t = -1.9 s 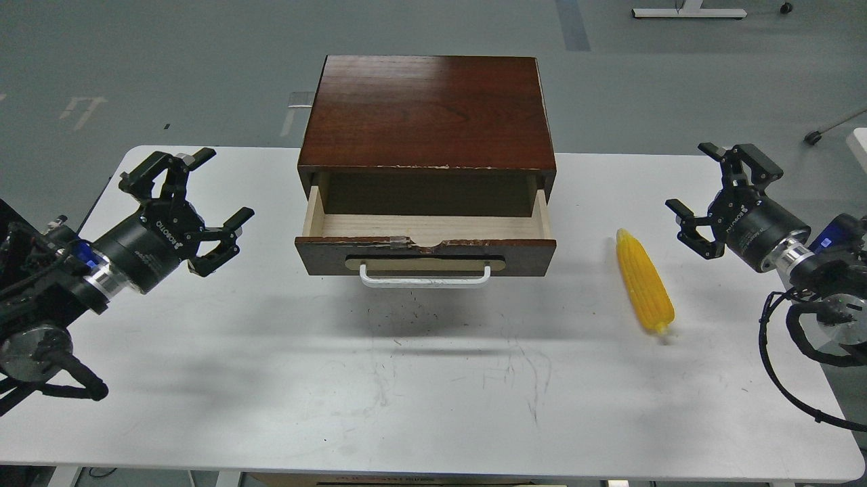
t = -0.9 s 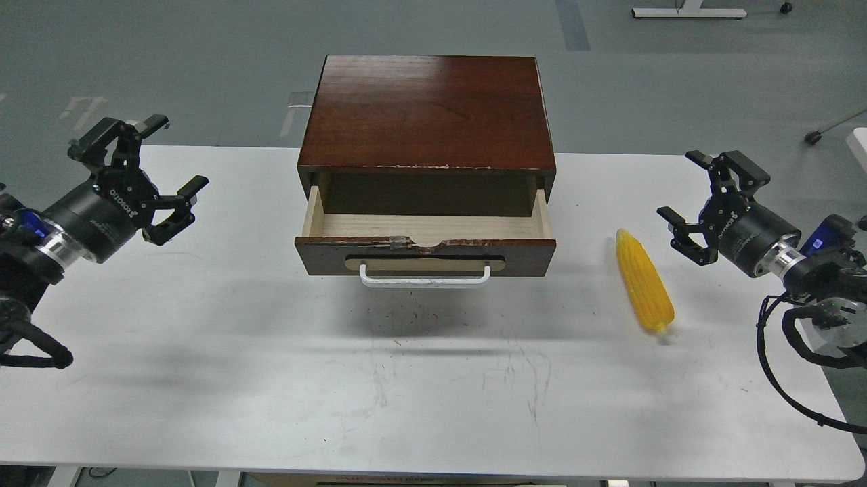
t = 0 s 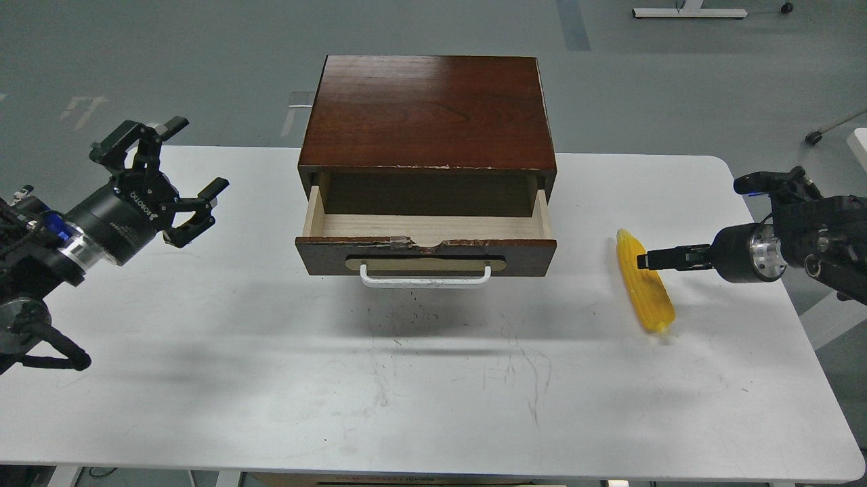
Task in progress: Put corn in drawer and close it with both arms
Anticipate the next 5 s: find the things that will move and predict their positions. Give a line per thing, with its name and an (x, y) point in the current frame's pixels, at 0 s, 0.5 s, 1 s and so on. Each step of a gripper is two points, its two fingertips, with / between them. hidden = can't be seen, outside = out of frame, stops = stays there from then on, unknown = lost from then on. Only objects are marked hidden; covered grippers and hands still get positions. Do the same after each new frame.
yellow corn cob: (645, 283) (645, 283) (654, 201) (561, 96) (444, 120) (417, 176) (431, 202) (440, 216) stops
robot's left gripper: (174, 116)/(218, 171) (177, 116)/(220, 172) (177, 117)/(220, 172) (173, 113)/(217, 168) (172, 111)/(216, 167) (172, 114)/(216, 169) (171, 114)/(215, 170) (172, 114)/(215, 169) (177, 114)/(220, 170) (187, 119)/(229, 175) (193, 67)/(225, 127)
robot's right gripper: (641, 263)/(684, 263) (638, 286)/(657, 285) (658, 245)/(664, 244) (581, 77)/(590, 73) (440, 157)/(446, 148) (441, 207)/(445, 191) (448, 229)/(463, 178) (403, 143)/(438, 98) (552, 47)/(581, 76) (687, 95)/(668, 148) (689, 128)/(667, 180)

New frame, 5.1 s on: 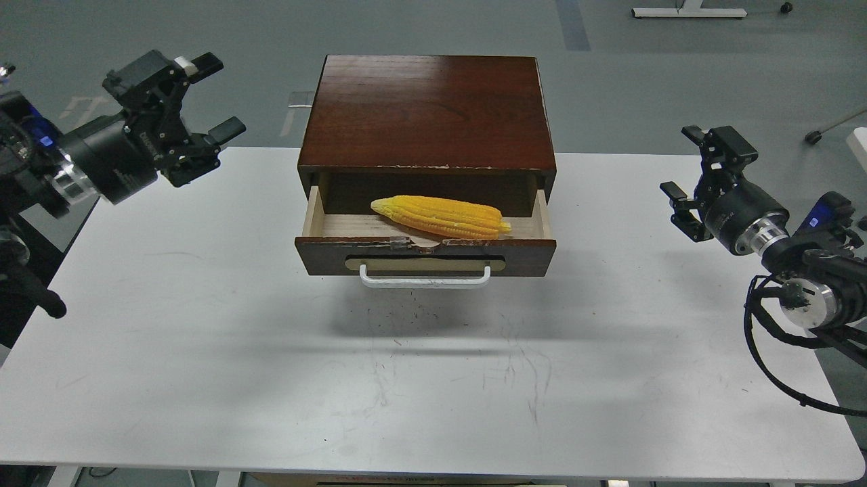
robot's left gripper: (210, 53)/(237, 113) (406, 170)/(404, 171) (419, 283)/(419, 283) (414, 320)/(414, 320) (423, 303)/(423, 303) (427, 297)/(427, 297) (429, 285)/(429, 285) (421, 280)/(421, 280) stops
robot's right gripper: (688, 130)/(667, 181) (689, 148)/(668, 198) (687, 153)/(667, 203) (687, 160)/(668, 209) (686, 164)/(668, 213) (686, 167)/(668, 216) (686, 173)/(668, 221) stops

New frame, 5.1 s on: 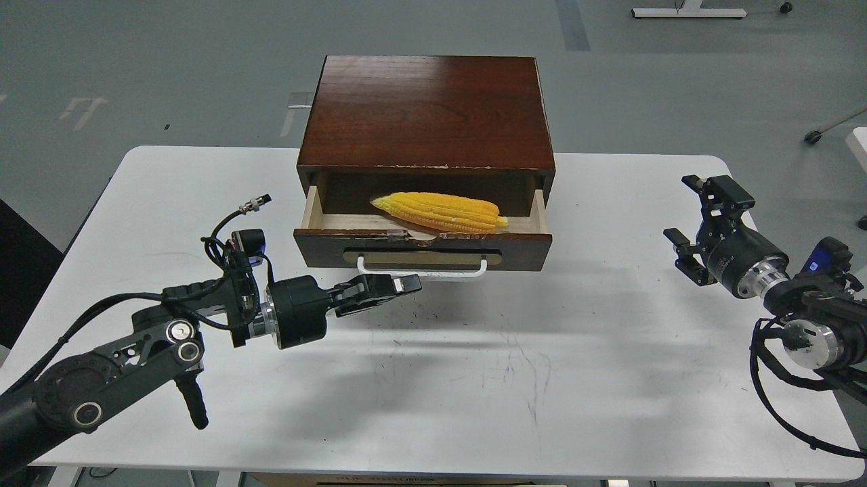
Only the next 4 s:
yellow corn cob: (439, 212) (438, 193) hidden hidden hidden hidden hidden hidden hidden
wooden drawer with white handle: (423, 229) (423, 216) (424, 203) (425, 198) stops
robot's left gripper: (419, 276)/(419, 276) (401, 253)/(401, 253) (399, 233)/(399, 233) (393, 224)/(393, 224) (388, 212)/(388, 212) (386, 235)/(386, 235) (326, 170)/(333, 209) (155, 75)/(199, 132) (154, 154)/(201, 206)
robot's right gripper: (689, 178)/(670, 227) (689, 182)/(671, 230) (689, 186)/(671, 234) (689, 189)/(672, 237) (691, 189)/(673, 237) (691, 189)/(673, 237) (700, 168)/(678, 217) (712, 145)/(684, 194) (699, 149)/(670, 199)

